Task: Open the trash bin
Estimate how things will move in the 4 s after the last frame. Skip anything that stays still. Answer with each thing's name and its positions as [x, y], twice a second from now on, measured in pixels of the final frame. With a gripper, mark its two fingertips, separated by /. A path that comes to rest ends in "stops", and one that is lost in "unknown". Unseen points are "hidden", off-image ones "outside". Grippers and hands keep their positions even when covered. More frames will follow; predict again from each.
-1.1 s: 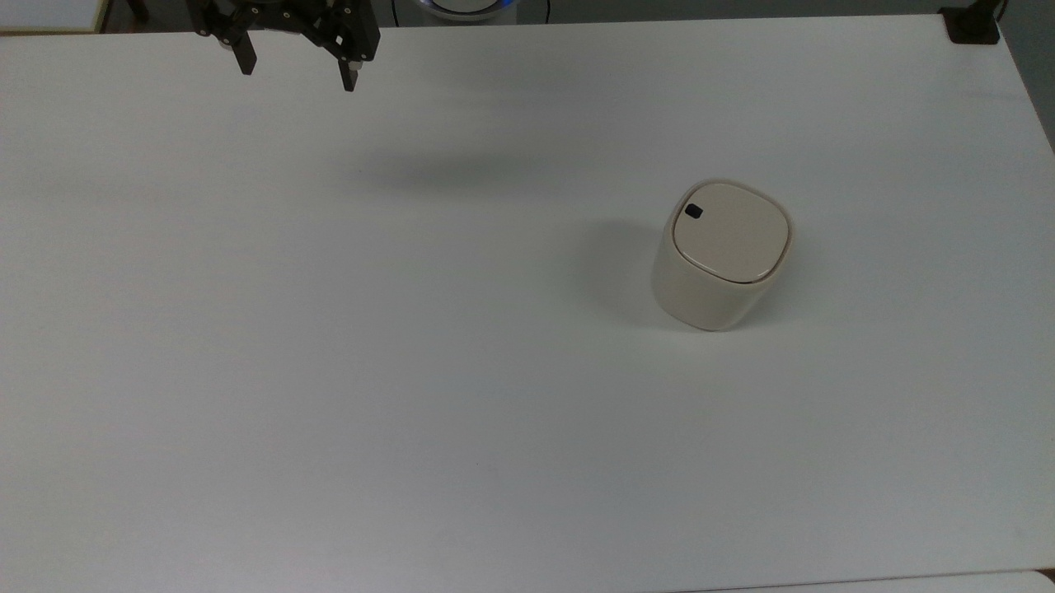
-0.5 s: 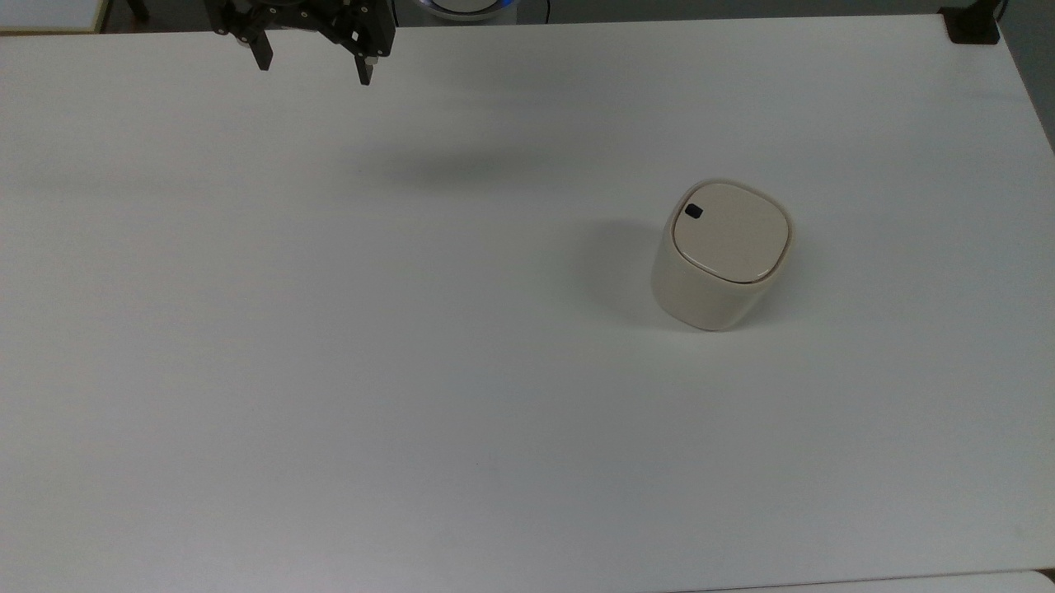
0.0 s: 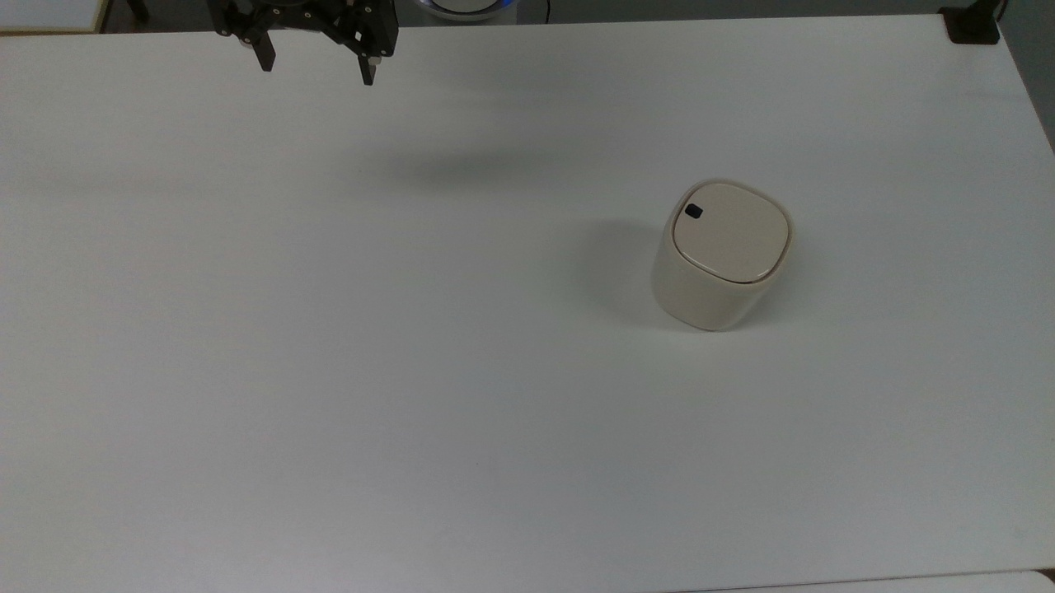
gripper: [275, 65]/[367, 77] [345, 94]/[378, 93] [528, 126]/[528, 126] [647, 173]/[647, 173] [704, 219]/[704, 218] [711, 223]/[711, 223] [646, 156]/[650, 153] [432, 62]/[497, 42] [357, 26]/[450, 32]

